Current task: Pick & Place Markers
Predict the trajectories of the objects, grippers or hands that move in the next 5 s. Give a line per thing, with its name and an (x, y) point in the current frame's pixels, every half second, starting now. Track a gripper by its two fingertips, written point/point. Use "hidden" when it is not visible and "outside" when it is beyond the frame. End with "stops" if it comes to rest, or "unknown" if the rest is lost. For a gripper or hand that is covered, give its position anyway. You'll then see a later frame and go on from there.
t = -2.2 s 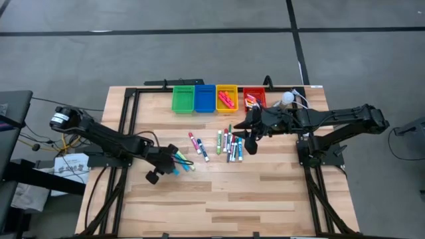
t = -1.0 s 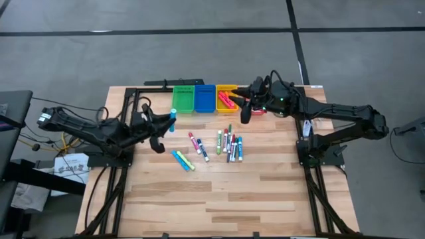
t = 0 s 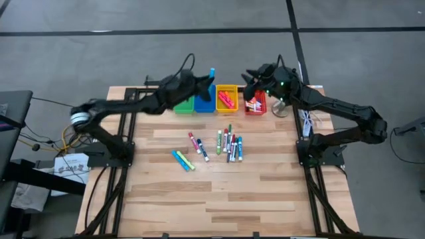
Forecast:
blue highlighter: (212, 80) (224, 82) (227, 93) (226, 97) (223, 98) (221, 99) stops
robot's left gripper: (212, 76)/(214, 78) (226, 78)/(228, 79) (226, 81)/(229, 82) (227, 81)/(231, 84) (224, 88)/(226, 93) (203, 119)/(204, 124) (185, 149)/(185, 153) (179, 161)/(178, 165) stops
robot's right gripper: (242, 74)/(246, 71) (251, 62)/(256, 58) (252, 59)/(257, 56) (252, 59)/(257, 56) (250, 63)/(254, 59) (239, 92)/(242, 89) (239, 132)/(241, 127) (239, 139)/(240, 133) stops

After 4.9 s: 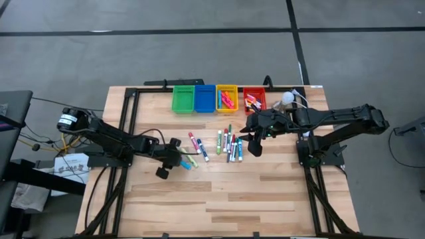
blue highlighter: (181, 161) (180, 165) (178, 169) (191, 122) (214, 90) (224, 88) stops
robot's left gripper: (181, 160)/(180, 164) (181, 168)/(179, 172) (183, 170)/(181, 172) (195, 119)/(196, 122) (216, 88)/(217, 90) (226, 87)/(228, 88) (226, 89)/(228, 90) (227, 86)/(230, 87) (227, 85)/(229, 87) (229, 91)/(231, 95) (209, 98)/(210, 103)
robot's right gripper: (239, 138)/(240, 133) (239, 138)/(240, 133) (237, 137)/(238, 132) (228, 123)/(230, 119) (229, 88)/(232, 85) (233, 76)/(234, 75) (231, 81)/(232, 80) (232, 77)/(234, 76) (232, 77)/(234, 76) (231, 84)/(233, 83) (230, 89)/(232, 87)

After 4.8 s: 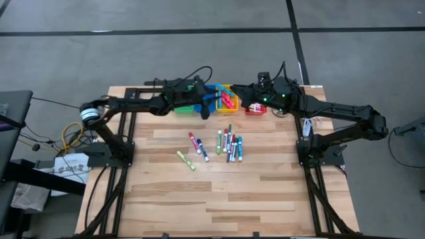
yellow-green highlighter: (186, 161) (187, 159) (187, 161) (187, 159) (187, 160) (188, 163) (190, 153) (191, 144) (208, 112) (226, 93) (231, 86)
robot's left gripper: (220, 92)/(221, 97) (196, 116)/(196, 120) (181, 150)/(179, 154) (184, 154)/(182, 158) (184, 157)/(182, 160) (184, 160)/(182, 163) (184, 160)/(182, 162) (192, 142)/(191, 146) (205, 111)/(205, 115) (223, 96)/(224, 99) (229, 91)/(231, 92)
robot's right gripper: (230, 87)/(232, 86) (228, 95)/(230, 93) (229, 106)/(231, 103) (228, 114)/(229, 111) (227, 116)/(229, 113) (228, 117)/(230, 114) (230, 120)/(232, 117) (230, 124)/(232, 120) stops

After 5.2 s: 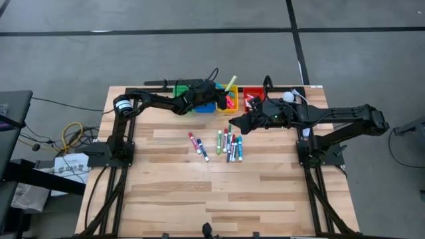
yellow-green highlighter: (230, 85) (227, 91) (224, 96) stops
robot's left gripper: (227, 91)/(229, 93) (227, 93)/(230, 95) (230, 99)/(233, 102) (228, 94)/(230, 99) (219, 99)/(220, 103) (204, 111)/(205, 116) (198, 129)/(198, 133) (192, 134)/(191, 139) (191, 137)/(188, 141) (193, 139)/(190, 143) (194, 141)/(192, 144)
robot's right gripper: (229, 122)/(232, 120) (229, 119)/(231, 118) (229, 124)/(231, 122) (229, 122)/(231, 120) (228, 124)/(231, 123) (228, 123)/(231, 121) (233, 128)/(235, 124) stops

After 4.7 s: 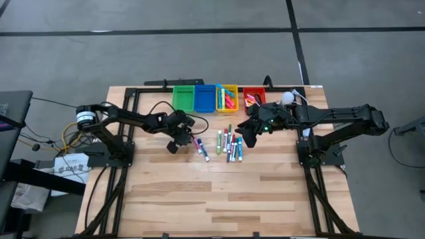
pink and white marker: (196, 143) (196, 145) (197, 146) (199, 133) (202, 116) (203, 107) (205, 105) (207, 105) (207, 103) (207, 99) (207, 98)
navy and white marker: (203, 150) (208, 148) (213, 146) stops
robot's left gripper: (194, 140)/(191, 143) (194, 143)/(192, 146) (194, 145)/(193, 147) (198, 137)/(197, 139) (200, 114)/(200, 116) (201, 107)/(201, 110) (201, 107)/(202, 110) (204, 108)/(205, 110) (205, 108)/(205, 110) (201, 100)/(202, 101) (205, 100)/(207, 101)
robot's right gripper: (235, 131)/(237, 127) (235, 130)/(238, 126) (236, 126)/(238, 122) (236, 126)/(238, 122) (236, 125)/(238, 122) (234, 124)/(237, 121) stops

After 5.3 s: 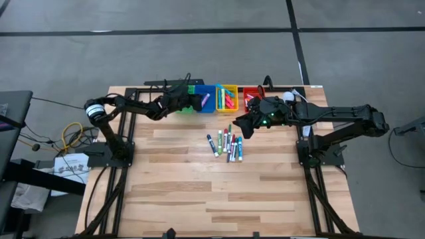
navy and white marker: (212, 145) (212, 145) (212, 145) (212, 145) (212, 145) (212, 145) (214, 147) (213, 149) (209, 152) (202, 151) (200, 141)
robot's left gripper: (201, 95)/(203, 96) (206, 97)/(207, 101) (205, 124)/(204, 128) (209, 133)/(208, 137) (211, 140)/(208, 144) (213, 141)/(209, 146) (212, 145)/(209, 149) (210, 148)/(209, 151) (207, 150)/(206, 152) (199, 149)/(198, 152) (198, 140)/(197, 142)
robot's right gripper: (233, 122)/(236, 120) (236, 126)/(239, 122) (250, 133)/(251, 128) (250, 141)/(251, 135) (250, 141)/(251, 135) (250, 141)/(251, 135) (250, 141)/(251, 135) (250, 141)/(251, 135) (249, 140)/(250, 135) (247, 140)/(248, 135) (246, 139)/(247, 134)

